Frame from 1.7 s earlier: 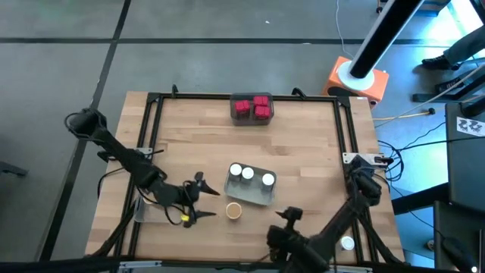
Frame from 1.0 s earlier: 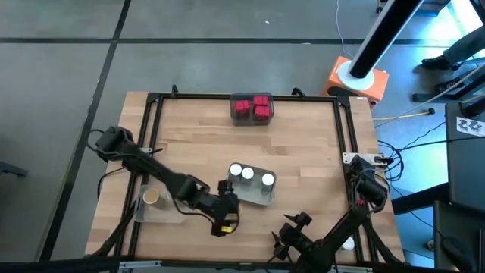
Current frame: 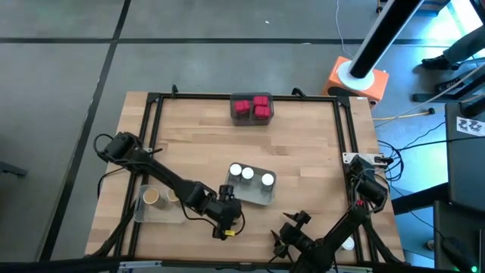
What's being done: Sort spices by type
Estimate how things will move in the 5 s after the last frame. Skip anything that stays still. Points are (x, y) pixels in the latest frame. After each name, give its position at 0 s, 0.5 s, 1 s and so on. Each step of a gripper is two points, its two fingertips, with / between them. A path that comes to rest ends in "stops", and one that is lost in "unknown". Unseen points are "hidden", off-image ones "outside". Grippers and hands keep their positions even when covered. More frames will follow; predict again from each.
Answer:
robot's left gripper: (238, 208)/(236, 222) (217, 210)/(215, 226) (178, 205)/(176, 221) (165, 204)/(165, 218) (166, 205)/(167, 219) (166, 203)/(167, 220) (164, 204)/(163, 222) (184, 186)/(185, 204) (194, 186)/(195, 205) stops
robot's right gripper: (272, 229)/(283, 213) (269, 227)/(281, 212) (267, 228)/(279, 212) (267, 226)/(278, 210) (266, 223)/(278, 208) (266, 224)/(278, 209) (264, 225)/(276, 210) (268, 232)/(278, 215) (301, 241)/(312, 222) (329, 255)/(345, 241) (335, 253)/(353, 241)

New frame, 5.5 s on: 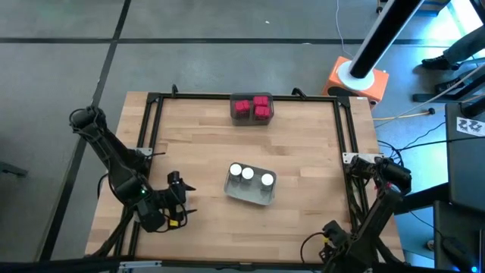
spice jar with white cap: hidden hidden hidden (275, 212) hidden hidden hidden hidden hidden hidden (258, 196)
robot's left gripper: (197, 190)/(198, 209) (198, 192)/(199, 211) (197, 195)/(198, 213) (195, 194)/(195, 213) (194, 194)/(194, 212) (193, 192)/(193, 211) (194, 193)/(194, 211) (194, 192)/(193, 211) (194, 192)/(194, 211) (199, 186)/(199, 197) (204, 175)/(204, 175)
robot's right gripper: (337, 250)/(354, 239) (334, 248)/(348, 240) (322, 245)/(330, 237) (282, 224)/(287, 215) (257, 204)/(260, 193) (260, 195)/(262, 184) (263, 199)/(265, 188) (261, 200)/(263, 189) (261, 207)/(263, 190) (263, 202)/(264, 185) (272, 173)/(274, 161)

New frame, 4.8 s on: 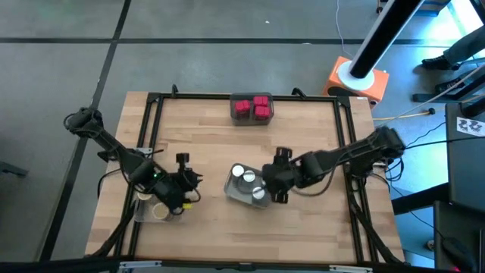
robot's left gripper: (203, 177)/(203, 180) (210, 167)/(210, 167) (208, 158)/(208, 158) (202, 157)/(202, 157) (201, 155)/(201, 155) (198, 154)/(198, 155) (194, 153)/(194, 153) stops
robot's right gripper: (269, 183)/(270, 168) (277, 158)/(279, 151) (283, 147)/(284, 145) (294, 145)/(294, 144) (299, 146)/(299, 145) (301, 147)/(301, 146) stops

